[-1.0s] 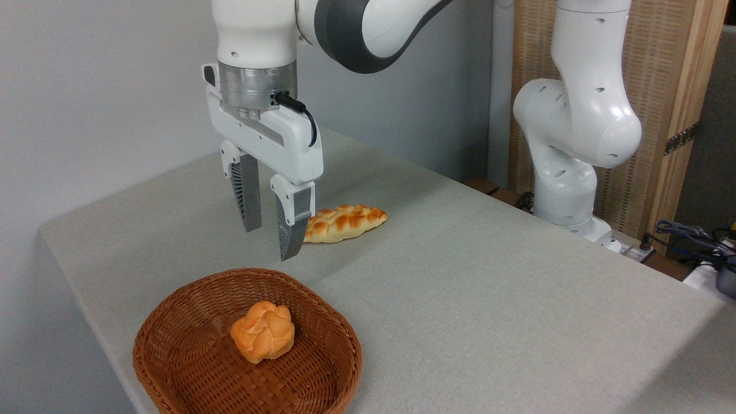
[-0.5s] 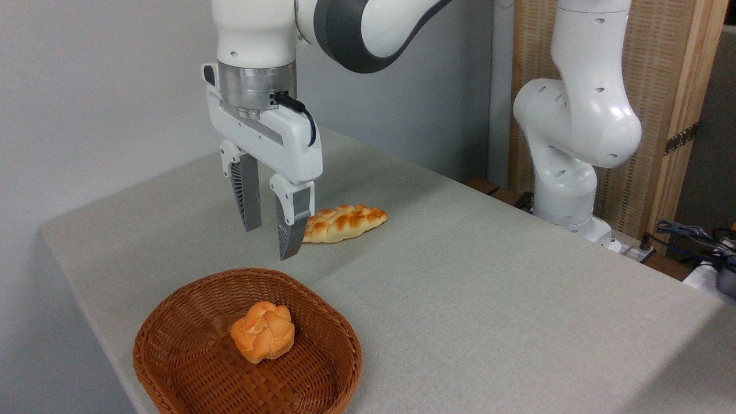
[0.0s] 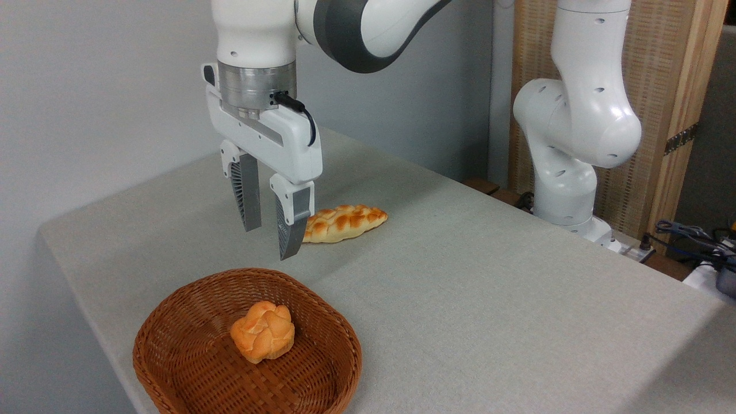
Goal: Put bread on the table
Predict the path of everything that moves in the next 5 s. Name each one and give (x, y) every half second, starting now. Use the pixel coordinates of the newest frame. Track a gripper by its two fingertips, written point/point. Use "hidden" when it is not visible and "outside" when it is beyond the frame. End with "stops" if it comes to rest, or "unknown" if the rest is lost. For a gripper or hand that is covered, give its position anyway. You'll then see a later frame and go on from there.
robot gripper: (253, 230)/(289, 258) (253, 230)/(289, 258) (253, 230)/(289, 258) (253, 230)/(289, 258) (253, 230)/(289, 258) (253, 230)/(288, 258) (252, 229)/(288, 258) (240, 245)/(277, 275) (243, 290)/(282, 320) (246, 306)/(286, 336) (249, 314)/(289, 346)

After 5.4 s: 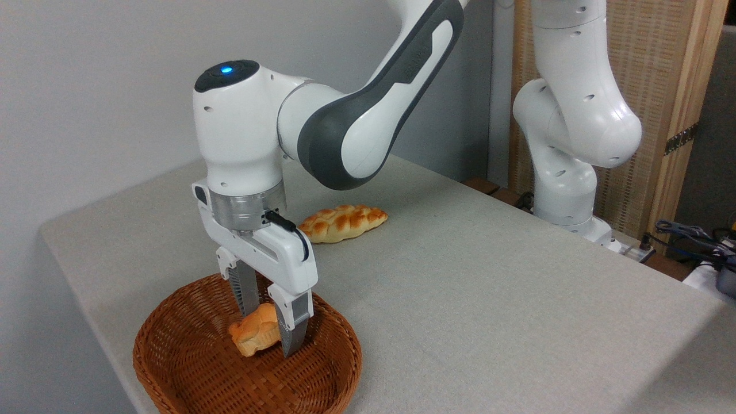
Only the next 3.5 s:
round knotted bread roll: (259, 329) (254, 326) (250, 306) (263, 265) (295, 249) (312, 259) (329, 270) (339, 276)
robot gripper: (252, 321)/(292, 353) (250, 318)/(281, 342) (248, 298)/(272, 317) (261, 258)/(284, 276) (285, 237)/(309, 255) (288, 234)/(315, 255) (291, 232)/(321, 254) (293, 230)/(324, 254)

